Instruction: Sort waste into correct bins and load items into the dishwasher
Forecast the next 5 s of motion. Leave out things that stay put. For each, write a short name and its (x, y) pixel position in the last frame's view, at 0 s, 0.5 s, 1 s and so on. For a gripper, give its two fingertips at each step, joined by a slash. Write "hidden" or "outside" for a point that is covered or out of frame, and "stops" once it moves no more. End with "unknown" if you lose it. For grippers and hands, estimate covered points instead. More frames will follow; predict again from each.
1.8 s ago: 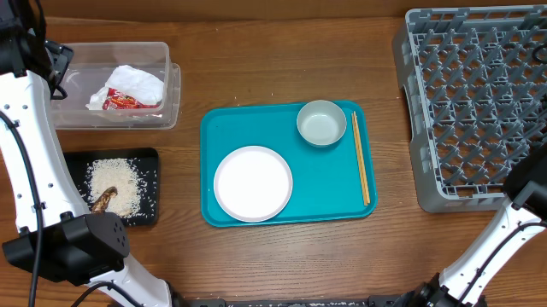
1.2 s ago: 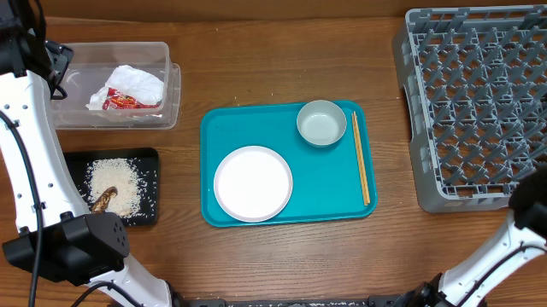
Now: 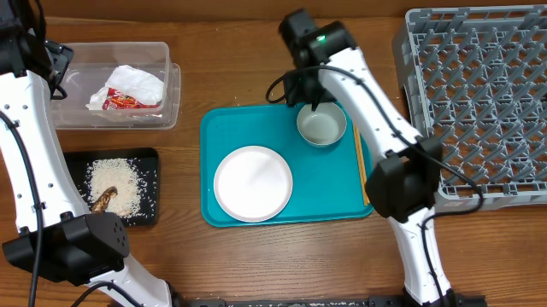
small grey bowl: (321, 123) (321, 123) (325, 123) hidden hidden (538, 45) (542, 67) (543, 71) (538, 76) (535, 84) (536, 99)
robot's right gripper: (296, 103)/(321, 100) (291, 127)/(310, 124) (308, 126)/(310, 126) (356, 43)/(356, 43) outside outside outside outside outside outside outside

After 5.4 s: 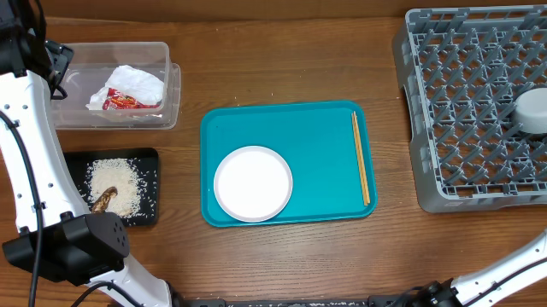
robot's right gripper: outside outside outside outside (545, 58)/outside (395, 73)/(420, 85) (334, 104)/(374, 107) (323, 135)/(367, 133) (322, 134)/(362, 130) (331, 152)/(354, 150) (336, 153)/(359, 151)

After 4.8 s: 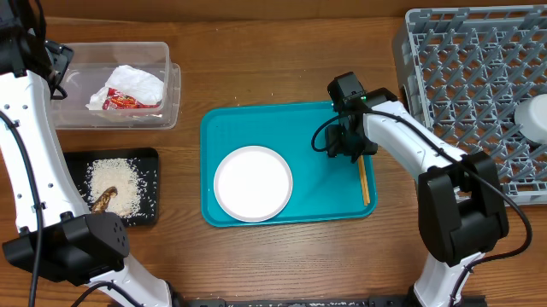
robot's right gripper: (334, 151)/(357, 149) (336, 153)/(359, 151) (336, 156)/(358, 153) (337, 157)/(357, 155) (337, 145)/(358, 143) (341, 144)/(362, 142) (340, 145)/(360, 143) (340, 147)/(360, 146) (338, 150)/(357, 149) (344, 152)/(353, 152) (353, 156)/(354, 156)

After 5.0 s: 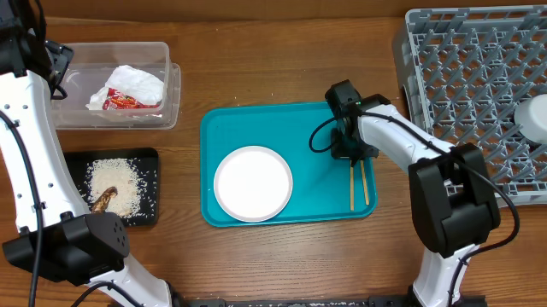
wooden chopstick: (352, 164) (373, 124) (431, 94) (448, 87) (437, 95) (429, 101) hidden (429, 101) stops
wooden chopstick: (362, 158) (362, 158) (362, 158) (362, 158) (362, 158) (362, 158) (362, 158) (362, 158) (361, 158) (360, 153) (395, 115)
robot's right gripper: (353, 156)/(354, 156) (380, 108)/(380, 108) (450, 75)/(450, 75) (444, 73)/(450, 73) (423, 79)/(437, 81) (365, 100)/(384, 102) (355, 137)/(371, 138) (352, 148)/(365, 149) (351, 151)/(364, 152) (358, 156)/(358, 156) (388, 85)/(388, 85)

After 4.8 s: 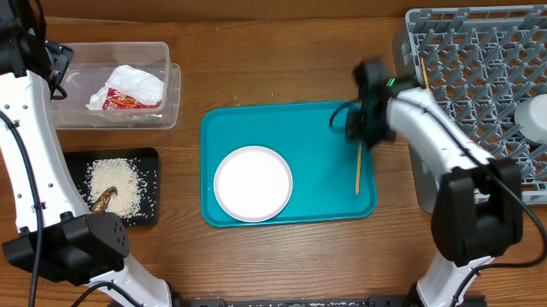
wooden chopstick: (360, 147) (448, 67) (441, 79) (435, 91) (430, 101) (430, 101) hidden (430, 101) stops
pale pink plate: (253, 183) (253, 183) (253, 183) (253, 183) (253, 183) (253, 183) (253, 183) (253, 183) (253, 183) (321, 134) (389, 84)
robot's right gripper: (362, 136)/(362, 136) (455, 53)/(456, 53) (466, 57)/(466, 57) (444, 80)/(444, 80) (425, 85)/(445, 87) (364, 89)/(381, 93) (289, 148)/(324, 143) (277, 177)/(298, 176) (288, 186)/(294, 186) (339, 135)/(339, 135) (495, 41)/(495, 41)

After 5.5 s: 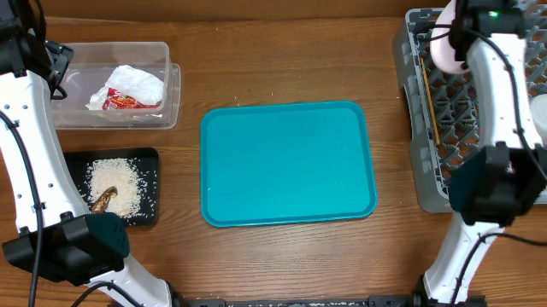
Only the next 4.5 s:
pale pink plate: (456, 35) (446, 37) (435, 38) stops
robot's right gripper: (499, 50)/(499, 50) (478, 58)/(480, 58) (435, 32)/(482, 50) (419, 89)/(471, 108) (387, 193)/(440, 203) (379, 204)/(430, 214) (386, 189)/(434, 198) (418, 179)/(465, 181) (411, 167)/(455, 164) (416, 163)/(461, 160)

